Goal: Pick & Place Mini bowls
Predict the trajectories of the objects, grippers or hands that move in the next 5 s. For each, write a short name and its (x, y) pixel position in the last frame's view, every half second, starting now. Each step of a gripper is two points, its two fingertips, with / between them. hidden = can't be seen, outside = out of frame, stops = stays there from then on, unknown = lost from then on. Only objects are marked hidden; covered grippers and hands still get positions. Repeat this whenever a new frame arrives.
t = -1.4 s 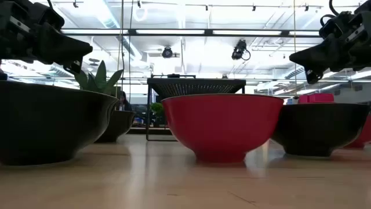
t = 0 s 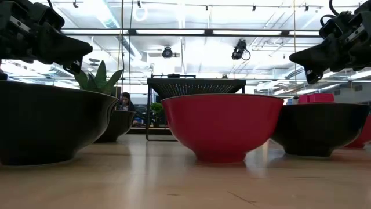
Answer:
black bowl: (104, 126) (104, 126) (104, 126) (104, 126) (104, 126) (107, 123) (134, 71) (181, 55) (182, 74) (176, 81) (175, 82)
robot's left gripper: (92, 50)/(89, 48) (97, 52)/(95, 50) (107, 55)/(102, 52) (95, 103)/(79, 99) (98, 117)/(89, 117) (99, 111)/(99, 111) (135, 16)/(134, 15) (191, 32)/(191, 32) (187, 73)/(187, 74) (182, 79)/(182, 79) (184, 78)/(185, 79)

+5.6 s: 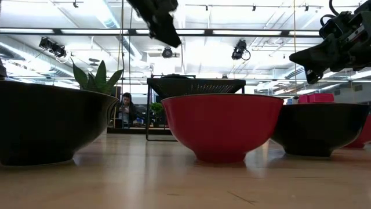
red bowl: (358, 130) (358, 130) (358, 130) (358, 130) (358, 130) (358, 130) (358, 130) (356, 129) (334, 103) (275, 45) (219, 36)
robot's left gripper: (177, 46)/(179, 43) (170, 47)/(170, 42) (151, 48)/(149, 43) (156, 54)/(156, 50) (147, 43)/(146, 38) (148, 45)/(148, 40) (150, 48)/(150, 43) (150, 49)/(151, 44) (151, 52)/(151, 48) stops
robot's right gripper: (290, 57)/(290, 58) (290, 58)/(289, 58) (290, 39)/(289, 40) outside (292, 21)/(291, 22) (340, 74)/(333, 78) (344, 94)/(330, 98) (354, 125)/(342, 124) (352, 111)/(350, 111) outside (214, 38)/(214, 38)

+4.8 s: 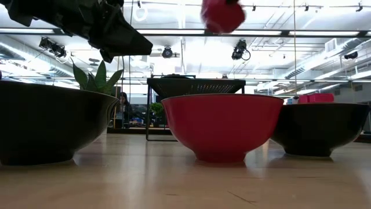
red bowl: (223, 13) (212, 71) (212, 75) (211, 76) stops
robot's left gripper: (151, 52)/(151, 48) (151, 52)/(151, 47) (151, 52)/(151, 47) (151, 52)/(151, 47) (151, 52)/(151, 47) (150, 51)/(151, 46) (147, 41)/(146, 35) (156, 30)/(155, 23) stops
robot's right gripper: (226, 6)/(226, 6) (213, 66)/(213, 66) (213, 70)/(213, 70) (214, 71)/(214, 71) (213, 70)/(212, 69) (215, 41)/(214, 42) (271, 35)/(267, 37) outside outside outside outside

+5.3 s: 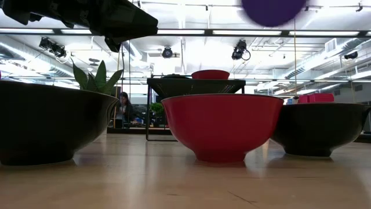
purple bowl: (274, 2) (194, 32) (185, 63) (181, 70) stops
black bowl: (316, 128) (316, 128) (316, 128) (316, 128) (316, 128) (316, 128) (315, 128) (312, 128) (311, 115) (305, 55) (262, 21)
robot's left gripper: (157, 30)/(156, 24) (141, 21)/(140, 14) (141, 23)/(140, 17) (141, 24)/(140, 18) (141, 24)/(140, 18) (139, 29)/(137, 23) (143, 33)/(142, 28) (144, 32)/(144, 26) (150, 22)/(150, 15) outside (236, 20)/(225, 4)
robot's right gripper: outside (193, 33)/(193, 33) (187, 56)/(187, 56) (184, 60)/(184, 59) (188, 44)/(188, 43) (272, 36)/(269, 38) (356, 37)/(333, 51) (356, 104)/(319, 104) (345, 116)/(341, 116) (338, 8)/(336, 9) outside

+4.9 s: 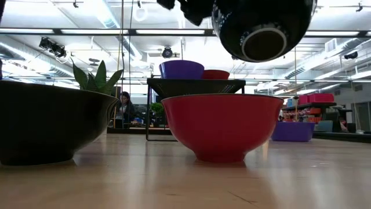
black bowl: (264, 20) (256, 25) (248, 29) (241, 33) (204, 19) (180, 43) (177, 64) (177, 67) hidden hidden hidden
robot's left gripper: (236, 12)/outside (235, 15)/(229, 7) (232, 2)/outside (219, 2)/(218, 1) outside (181, 41)/(181, 42) (183, 60)/(183, 60) (183, 63)/(183, 63) (182, 68)/(183, 68) stops
robot's right gripper: outside outside outside outside outside outside/(305, 2) outside stops

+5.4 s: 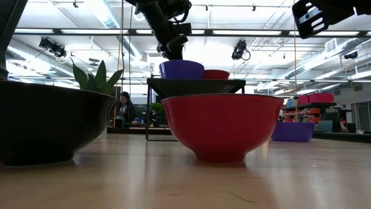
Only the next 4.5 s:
robot's left gripper: (182, 68)/(183, 68) (182, 68)/(182, 68) (183, 74)/(183, 74) (182, 74)/(182, 75) (181, 71)/(182, 72) (185, 68)/(185, 68) (186, 72)/(186, 72) (183, 66)/(183, 66) (170, 72)/(170, 72) (166, 79)/(166, 79)

